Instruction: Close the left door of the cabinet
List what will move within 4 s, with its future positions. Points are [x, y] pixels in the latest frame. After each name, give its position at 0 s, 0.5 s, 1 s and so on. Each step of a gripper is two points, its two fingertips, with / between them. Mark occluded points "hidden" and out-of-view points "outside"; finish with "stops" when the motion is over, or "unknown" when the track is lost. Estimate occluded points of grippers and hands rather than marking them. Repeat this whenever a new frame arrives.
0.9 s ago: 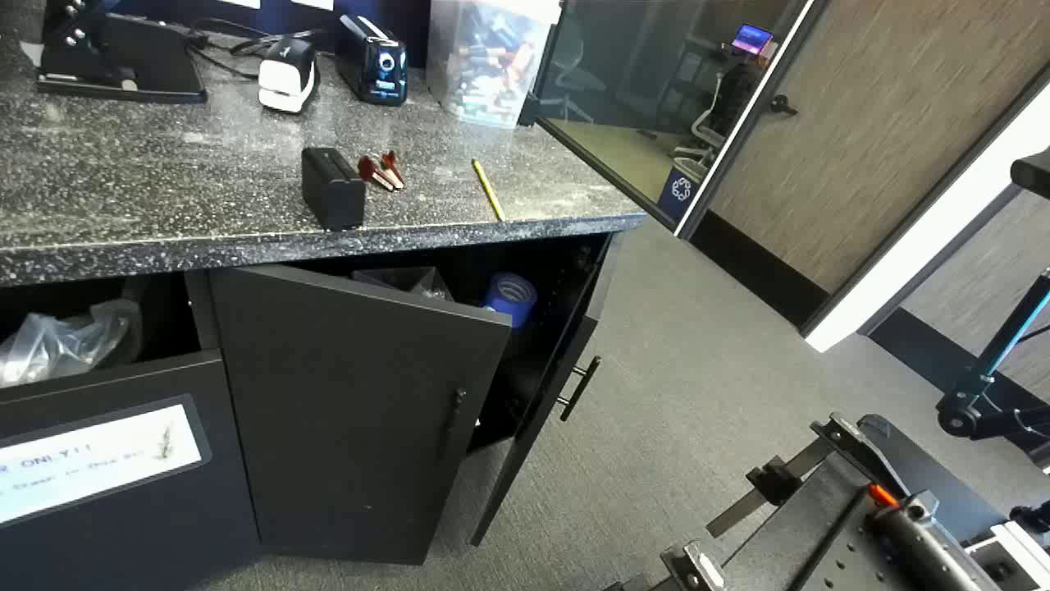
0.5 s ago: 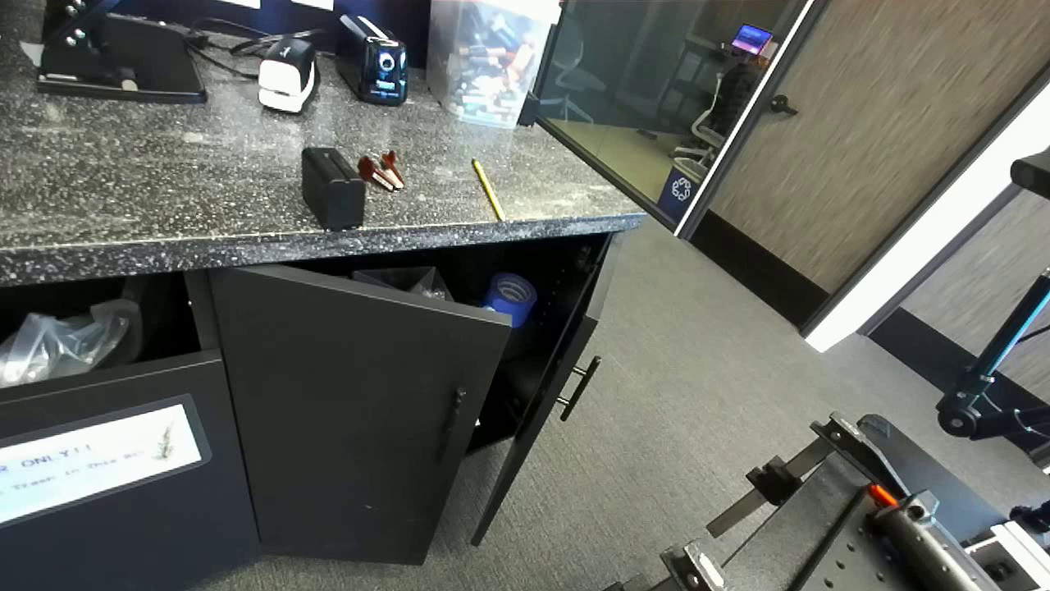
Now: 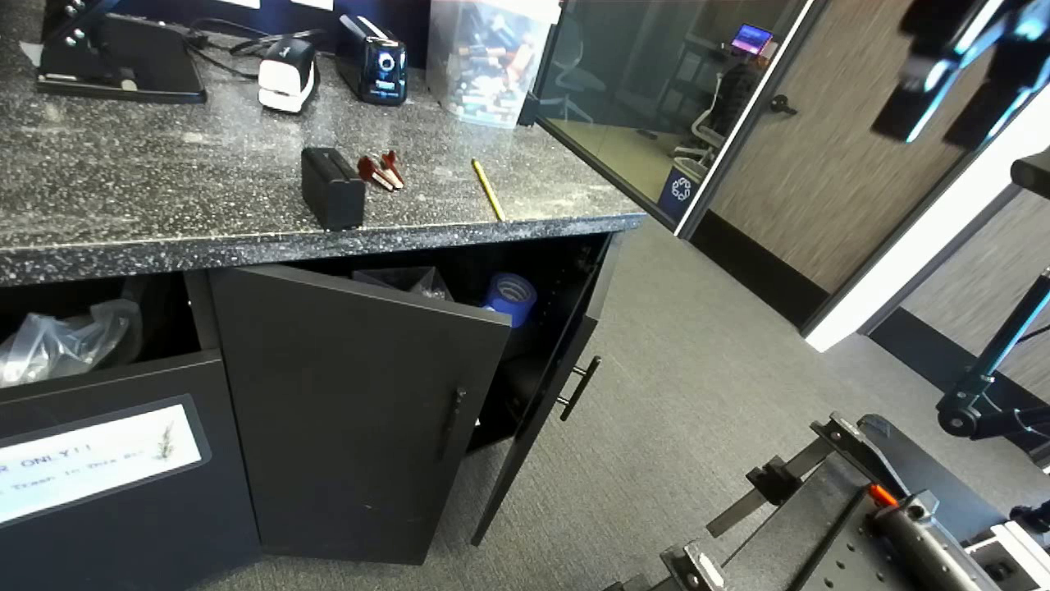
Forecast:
black cabinet door: [349, 415] [349, 415] [349, 415] [349, 415] [348, 410] [347, 403] [342, 393] [336, 384] [335, 382]
robot gripper: [889, 133]/[961, 143] [676, 302]/[748, 292] [523, 370]/[596, 358] [466, 371]/[539, 359] [454, 360]/[525, 347] [449, 348]/[519, 333] [444, 346]/[512, 329] [433, 353]/[499, 336] [423, 355]/[489, 338]

